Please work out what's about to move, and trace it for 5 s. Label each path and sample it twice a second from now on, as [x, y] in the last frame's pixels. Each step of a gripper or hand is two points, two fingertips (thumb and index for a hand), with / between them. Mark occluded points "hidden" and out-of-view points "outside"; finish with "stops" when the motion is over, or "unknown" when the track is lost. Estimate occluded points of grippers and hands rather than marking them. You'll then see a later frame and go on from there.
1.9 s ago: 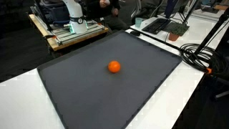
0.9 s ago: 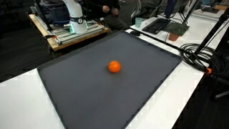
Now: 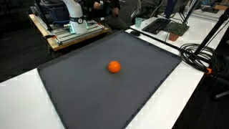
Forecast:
human hand on the left: [98, 4]/[99, 6] outside [98, 2]/[98, 4] outside outside outside outside outside outside [108, 2]/[109, 4] [109, 4]/[109, 7]
gripper: [101, 9]/[107, 13] [96, 14]/[99, 20] [94, 15]/[93, 22] [93, 11]/[90, 20] [96, 16]/[86, 23] [97, 29]/[86, 30] [98, 30]/[86, 31] [105, 38]/[92, 36] [109, 45]/[96, 45] [113, 44]/[100, 45] [116, 43]/[104, 45]

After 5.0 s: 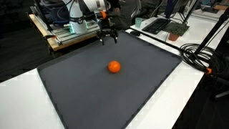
human hand on the left: [109, 4]/[109, 7] outside outside outside outside outside outside outside [106, 15]/[108, 17] [106, 12]/[108, 15] [105, 11]/[107, 13]
gripper: [116, 43]/[104, 45] [117, 48]/[105, 51] [119, 54]/[107, 56] [122, 56]/[110, 59] [118, 61]/[105, 63] [119, 64]/[106, 66] [120, 65]/[107, 67] [120, 68]/[107, 70] [119, 70]/[108, 71] [120, 68]/[109, 70] [122, 65]/[110, 67]

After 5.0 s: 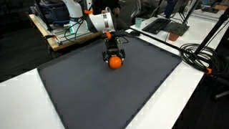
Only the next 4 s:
gripper: [122, 65]/[110, 67] [122, 63]/[110, 65] [121, 63]/[110, 65] [121, 63]/[110, 65] [120, 65]/[108, 66] [119, 66]/[108, 68] [119, 66]/[107, 68] [119, 64]/[106, 66] [118, 47]/[106, 50]

